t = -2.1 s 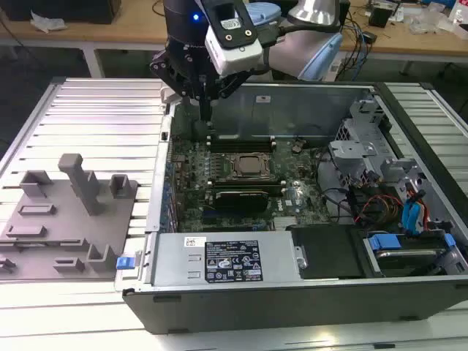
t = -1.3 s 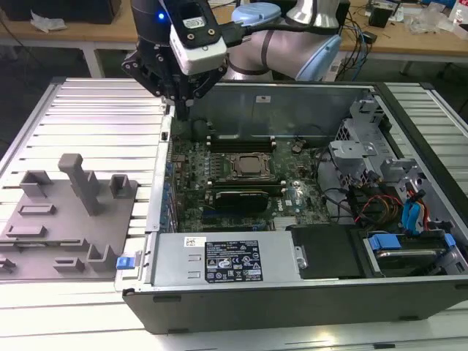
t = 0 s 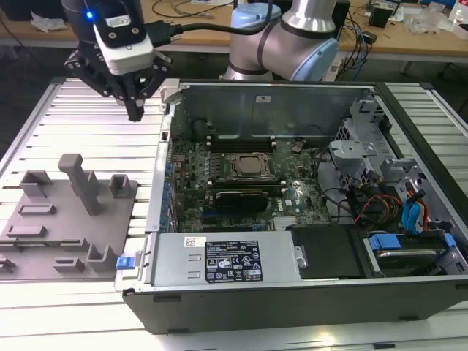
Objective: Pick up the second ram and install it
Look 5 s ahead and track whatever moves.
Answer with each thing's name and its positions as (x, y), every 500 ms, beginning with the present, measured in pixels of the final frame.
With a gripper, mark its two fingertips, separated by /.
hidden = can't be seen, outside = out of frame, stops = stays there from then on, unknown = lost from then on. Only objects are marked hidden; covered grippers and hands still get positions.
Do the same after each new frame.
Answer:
gripper: (131, 122)/(130, 122) (120, 122)/(119, 122) (107, 123)/(107, 123) (97, 123)/(97, 123) (87, 123)/(86, 123) (75, 123)/(75, 123) (66, 123)/(65, 123) (56, 123)/(55, 123) (46, 124)/(45, 124) (34, 124)/(34, 124) (20, 124)/(19, 124)

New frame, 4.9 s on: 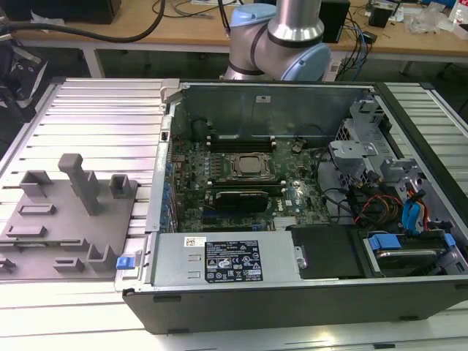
gripper: (23, 124)/(22, 124) (13, 124)/(12, 124) (5, 124)/(5, 124) outside outside outside outside outside outside outside outside

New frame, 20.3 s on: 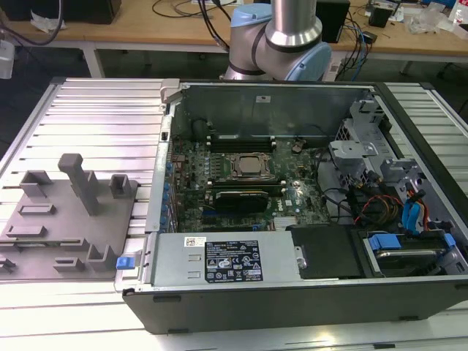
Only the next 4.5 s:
gripper: outside outside outside outside outside outside outside outside outside (2, 189)/outside

